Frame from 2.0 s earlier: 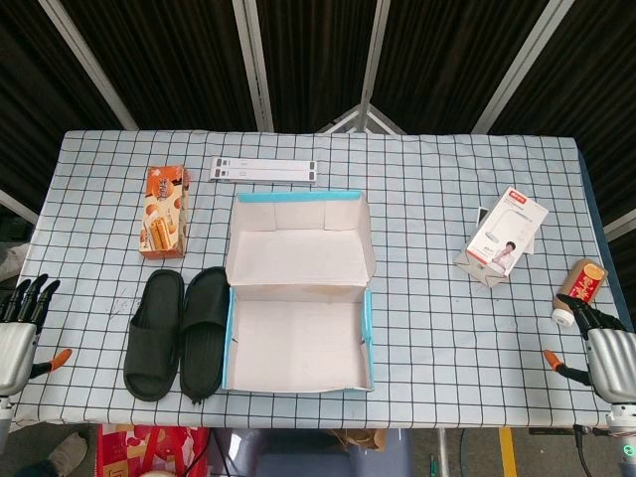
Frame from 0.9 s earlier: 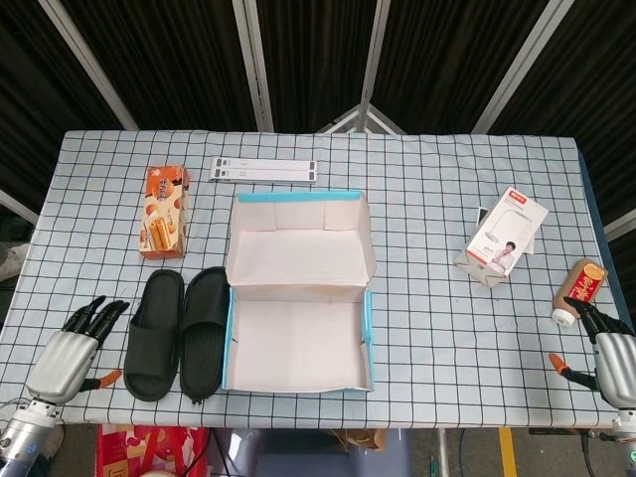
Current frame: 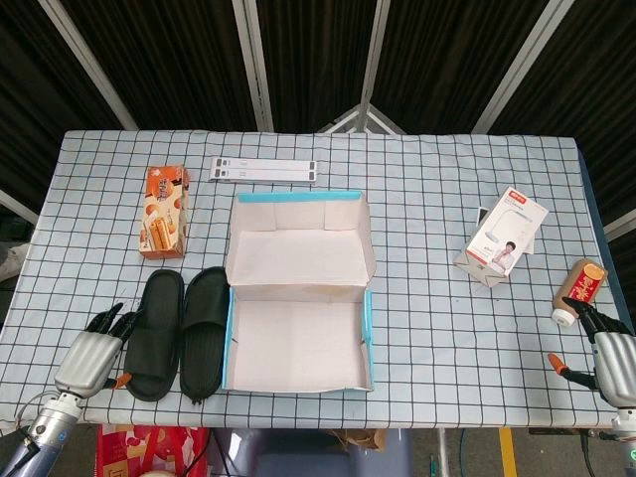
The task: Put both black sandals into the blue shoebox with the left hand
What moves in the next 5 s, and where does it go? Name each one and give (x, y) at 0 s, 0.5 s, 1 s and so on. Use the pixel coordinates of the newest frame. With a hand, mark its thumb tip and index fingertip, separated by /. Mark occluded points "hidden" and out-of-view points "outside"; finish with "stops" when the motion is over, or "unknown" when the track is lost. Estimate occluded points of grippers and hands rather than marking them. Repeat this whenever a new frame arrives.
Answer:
black sandal: (154, 335) (154, 335) (153, 334) (136, 319) (147, 290) (264, 286) (318, 316) (315, 322) (311, 322) (307, 322) (300, 321)
left robot hand: (130, 376)/(143, 311) (140, 378)/(160, 315) (139, 376)/(157, 311) (122, 367)/(137, 306) (122, 346)/(146, 303) (227, 312)/(281, 315) (263, 320)/(340, 326) (270, 326)/(333, 329) (273, 327)/(327, 327) (273, 327)/(324, 326) (268, 326)/(316, 325)

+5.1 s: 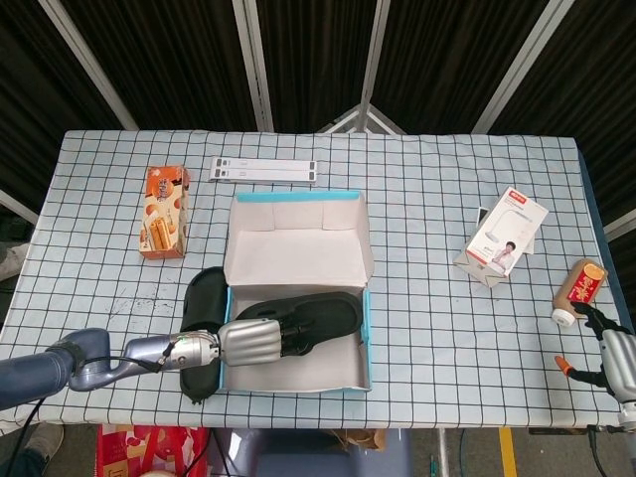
left robot hand: (266, 326)/(314, 325) (266, 325)/(312, 322) (271, 327)/(314, 325) (273, 328)/(313, 329) (270, 326)/(312, 321) (268, 324)/(310, 318) (250, 329)/(291, 298) (178, 343)/(195, 275) (164, 342)/(161, 276) (187, 329)/(184, 268) (204, 332)/(194, 274)

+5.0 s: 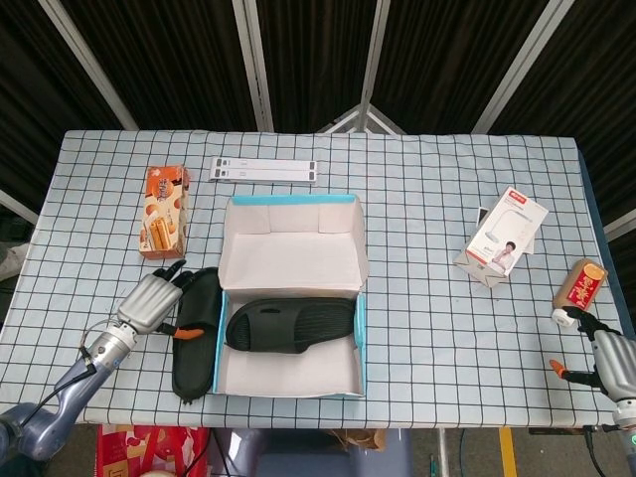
black sandal: (197, 335) (194, 335) (191, 334) (165, 322) (124, 303) (224, 292) (292, 321) (305, 340) (307, 348) (301, 355) (297, 360)
left robot hand: (204, 332)/(194, 274) (194, 331)/(212, 276) (185, 326)/(215, 278) (167, 317)/(198, 274) (136, 304)/(169, 265) (223, 314)/(276, 285) (297, 339)/(354, 331) (310, 351)/(360, 353) (312, 358)/(361, 362) (308, 362)/(355, 368) (305, 365)/(350, 370)

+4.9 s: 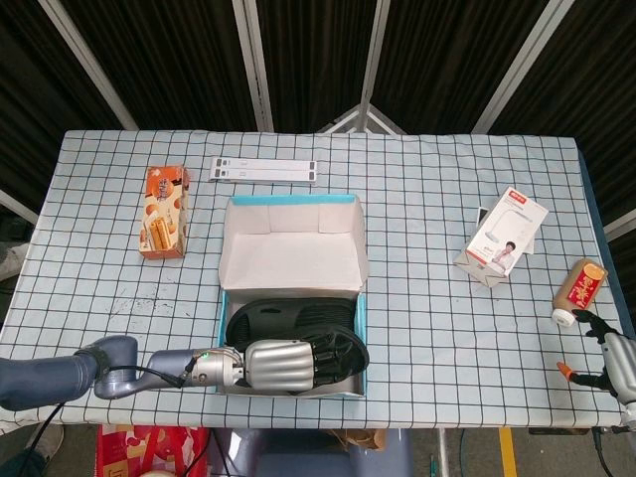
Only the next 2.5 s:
black sandal: (297, 359) (295, 363) (290, 361) (283, 356) stops
left robot hand: (305, 365)/(350, 370) (304, 366)/(348, 372) (304, 364)/(345, 369) (305, 362)/(347, 371) (302, 360)/(343, 364) (298, 359)/(338, 357)

